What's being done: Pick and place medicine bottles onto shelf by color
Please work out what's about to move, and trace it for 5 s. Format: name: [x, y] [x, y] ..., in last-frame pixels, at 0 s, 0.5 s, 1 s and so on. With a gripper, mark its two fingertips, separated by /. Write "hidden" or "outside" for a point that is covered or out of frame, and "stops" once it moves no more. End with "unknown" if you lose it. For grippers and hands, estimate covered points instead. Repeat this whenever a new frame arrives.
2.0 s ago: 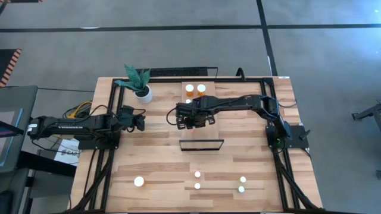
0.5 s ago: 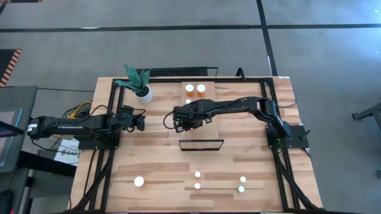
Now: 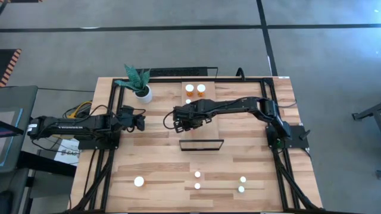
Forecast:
robot's right gripper: [186, 128]/[191, 126] [186, 128]/[191, 126] [186, 129]/[191, 128] [186, 129]/[192, 127] [186, 129]/[191, 127] [184, 128]/[192, 125] [185, 129]/[194, 126] [189, 129]/[198, 125] [199, 126]/[208, 123] [230, 121]/[239, 122] [241, 143]/[249, 148]

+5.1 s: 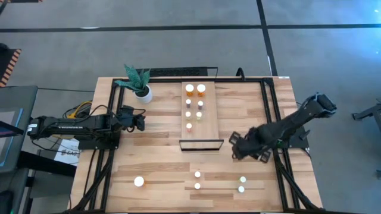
robot's right gripper: [239, 149]/[247, 153] [222, 163]/[231, 167] [201, 167]/[211, 167] [194, 170]/[200, 170] [193, 171]/[204, 170] [191, 172]/[203, 171] [191, 174]/[203, 173] [194, 174]/[200, 173] [194, 174]/[200, 173] [196, 173]/[201, 173] [201, 171]/[206, 170]

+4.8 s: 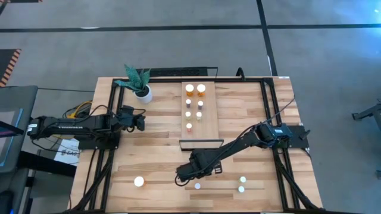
red bottle with white cap: hidden hidden hidden hidden [222, 119] [213, 122] [206, 124] [203, 126] [201, 127] stops
robot's right gripper: [198, 172]/[203, 172] [210, 166]/[215, 166] [232, 158]/[238, 159] [245, 132]/[250, 134] [226, 118]/[231, 119] [210, 122]/[215, 122] [201, 126]/[206, 126] [199, 129]/[203, 128] stops

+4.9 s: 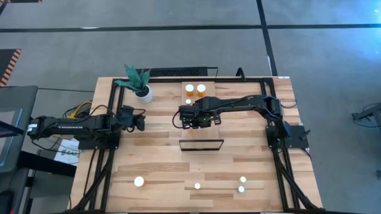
robot's right gripper: [197, 127]/[201, 126] [197, 127]/[201, 126] [196, 127]/[201, 127] [196, 128]/[202, 127] [196, 128]/[202, 127] [195, 128]/[204, 127] [199, 125]/[209, 124] [220, 118]/[231, 118] [239, 138]/[250, 142] [235, 161]/[245, 166] [234, 174]/[244, 180]

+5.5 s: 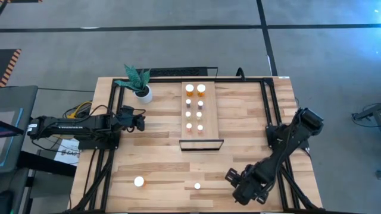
purple bottle with white cap: hidden hidden hidden hidden hidden hidden hidden [233, 109] [221, 107] [211, 106] [211, 107]
robot's right gripper: [235, 188]/[245, 195] [235, 188]/[245, 195] [235, 185]/[245, 191] [236, 188]/[240, 191] [232, 178]/[238, 181] [246, 154]/[251, 157] [253, 124]/[257, 127] [228, 107]/[233, 108] [215, 104]/[220, 104] [209, 107]/[214, 106] [209, 107]/[214, 106]

